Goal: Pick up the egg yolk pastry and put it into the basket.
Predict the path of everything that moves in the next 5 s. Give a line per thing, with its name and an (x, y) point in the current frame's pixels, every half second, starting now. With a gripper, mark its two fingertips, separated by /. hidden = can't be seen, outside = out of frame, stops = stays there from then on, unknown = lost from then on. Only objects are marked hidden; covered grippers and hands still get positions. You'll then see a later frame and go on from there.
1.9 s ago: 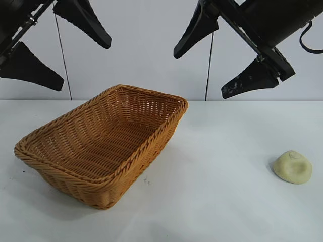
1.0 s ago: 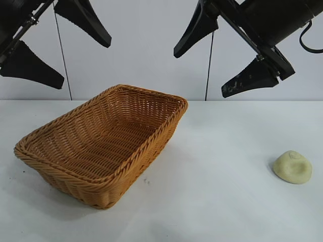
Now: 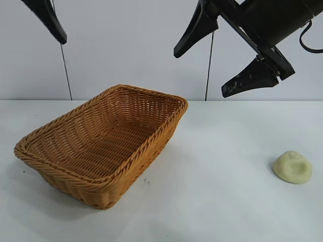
brown wicker basket: (102, 144) (102, 144) (102, 144) (102, 144) (102, 144) (120, 144) (144, 137) (157, 139) (158, 149) (158, 152) (158, 152)
robot's left gripper: (4, 84)/(52, 58) outside/(38, 113) (3, 157)/(45, 122) (27, 199)/(63, 167) (40, 205)/(58, 190) (58, 175)/(63, 171) (67, 144)/(73, 142) (86, 144)/(91, 142) (87, 159)/(93, 157) (81, 135)/(110, 125) (39, 94)/(70, 92)

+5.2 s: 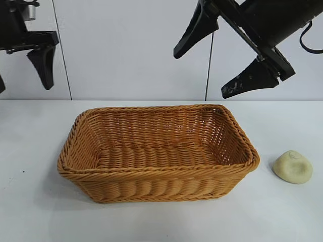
pale yellow egg yolk pastry: (292, 167) (292, 167) (292, 167) (292, 167) (292, 167) (292, 167) (292, 167) (292, 167) (292, 167) (292, 141) (271, 101)
robot's left gripper: (8, 94)/(40, 92) outside/(13, 85) outside outside stops
robot's right gripper: (186, 69)/(215, 94) (186, 69)/(215, 94) (186, 69)/(215, 94) (186, 69)/(215, 94) (186, 70)/(216, 95) (218, 79)/(252, 94) (293, 109)/outside (277, 168)/(313, 178) (284, 177)/(303, 182) (290, 170)/(300, 173) (284, 95)/(294, 99)

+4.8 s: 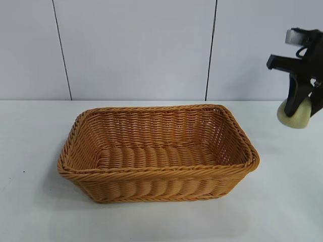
pale yellow egg yolk pastry: (294, 112) (221, 78) (161, 119) (148, 154) (149, 159) stops
robot's right gripper: (292, 119)/(302, 122) (222, 75)/(231, 78) (140, 129)/(150, 130) (130, 154)/(160, 158) (163, 119)/(197, 115) (233, 93)/(267, 92) (303, 94)/outside outside outside stops

